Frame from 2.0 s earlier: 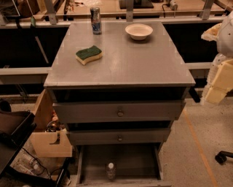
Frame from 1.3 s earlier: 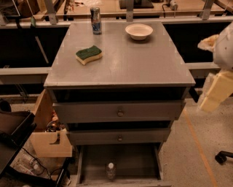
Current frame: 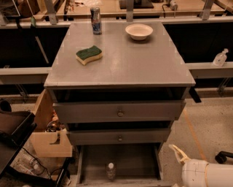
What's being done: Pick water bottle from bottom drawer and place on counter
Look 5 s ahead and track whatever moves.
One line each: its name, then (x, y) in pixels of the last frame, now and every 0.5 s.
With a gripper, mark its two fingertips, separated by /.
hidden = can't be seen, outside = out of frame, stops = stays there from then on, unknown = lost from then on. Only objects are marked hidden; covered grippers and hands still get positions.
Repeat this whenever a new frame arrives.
robot gripper: (170, 146)/(170, 186) (168, 147)/(165, 186) (160, 151)/(156, 186) (149, 156)/(145, 186) (139, 161)/(134, 186) (135, 164)/(130, 186) (132, 161)/(127, 186) (130, 155)/(126, 186) (129, 151)/(124, 185) (125, 150)/(121, 184) (119, 150)/(116, 183)

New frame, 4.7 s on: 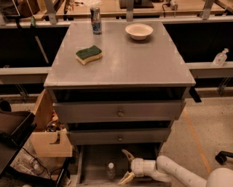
clear plastic water bottle: (111, 171) (111, 171) (111, 171) (111, 171) (111, 171) (111, 171) (110, 171) (114, 169) (118, 166) (122, 162) (127, 156)
robot gripper: (123, 150)/(119, 184) (118, 150)/(114, 183) (114, 151)/(111, 184) (110, 156)/(108, 181) (107, 162)/(106, 175) (107, 163)/(105, 174) (106, 163)/(105, 174) (110, 159)/(109, 172) (114, 156)/(112, 169) (119, 151)/(116, 165) (123, 144)/(120, 157)

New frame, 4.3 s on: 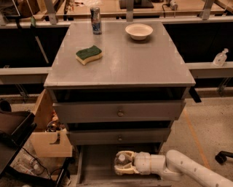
clear plastic water bottle: (121, 164) (125, 158) (130, 151) (134, 142) (139, 125) (144, 105) (150, 85) (156, 63) (163, 45) (164, 40) (164, 34)
robot gripper: (117, 154)/(115, 168) (122, 146)/(119, 160) (126, 138)/(123, 152) (130, 128)/(127, 142) (136, 110)/(131, 124) (140, 89)/(134, 103) (145, 68)/(138, 82) (151, 46)/(144, 59) (159, 28)/(151, 39) (160, 24)/(154, 34) (162, 20)/(156, 28)

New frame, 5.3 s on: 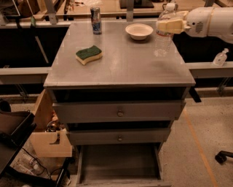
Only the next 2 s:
clear plastic water bottle: (165, 31) (162, 36) (161, 38) stops
robot gripper: (163, 17)/(158, 24) (160, 23)/(155, 30) (159, 26)/(154, 32) (159, 27)/(154, 33) (158, 28)/(153, 34)

